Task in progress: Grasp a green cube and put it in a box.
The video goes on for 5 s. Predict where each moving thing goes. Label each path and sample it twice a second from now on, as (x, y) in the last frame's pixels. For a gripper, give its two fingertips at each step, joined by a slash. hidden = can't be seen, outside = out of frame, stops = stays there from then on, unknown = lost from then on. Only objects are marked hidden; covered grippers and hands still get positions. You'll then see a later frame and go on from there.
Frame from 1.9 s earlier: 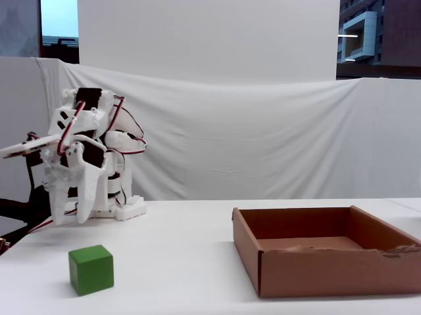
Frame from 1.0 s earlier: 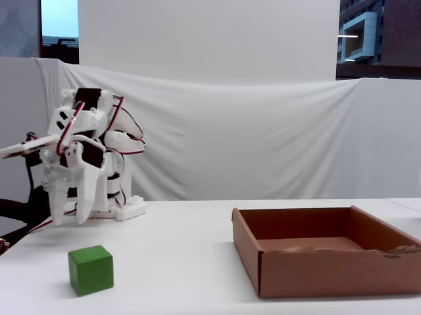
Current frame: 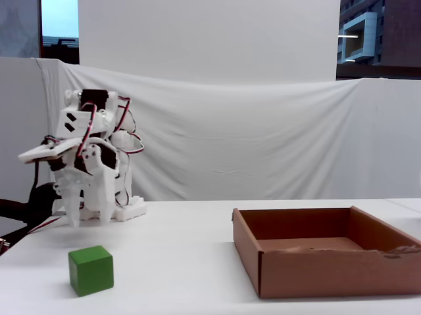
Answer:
white robot gripper: (75, 226)/(105, 224) (76, 222)/(114, 221) (75, 220)/(122, 218) (73, 221)/(126, 218) (73, 227)/(128, 221) (52, 238)/(110, 230) (44, 249)/(106, 239) (46, 259)/(110, 247) (55, 267)/(117, 253) (64, 278)/(124, 263) (66, 281)/(125, 266)

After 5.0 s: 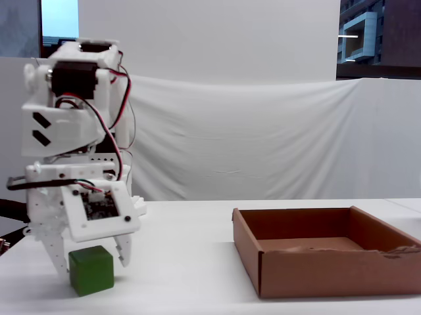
green cube: (91, 270) (91, 270) (91, 271) (99, 251) (116, 226) (161, 192) (212, 174) (253, 172) (262, 185) (270, 197) (266, 218)
white robot gripper: (66, 281)/(125, 266) (68, 281)/(118, 270) (68, 282)/(114, 272) (77, 263)/(121, 253) (95, 237)/(135, 228) (142, 203)/(176, 192) (198, 184)/(224, 171) (243, 182)/(262, 169) (254, 195)/(270, 183) (262, 207)/(276, 195) (257, 229)/(271, 215)

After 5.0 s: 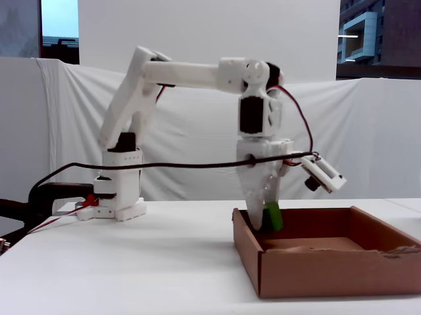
green cube: (266, 218) (268, 227) (272, 236) stops
white robot gripper: (257, 229)/(271, 215) (258, 237)/(272, 223) (256, 235)/(271, 221) (180, 192)/(209, 183) (95, 189)/(135, 186) (59, 220)/(91, 220) (55, 225)/(85, 226) stops

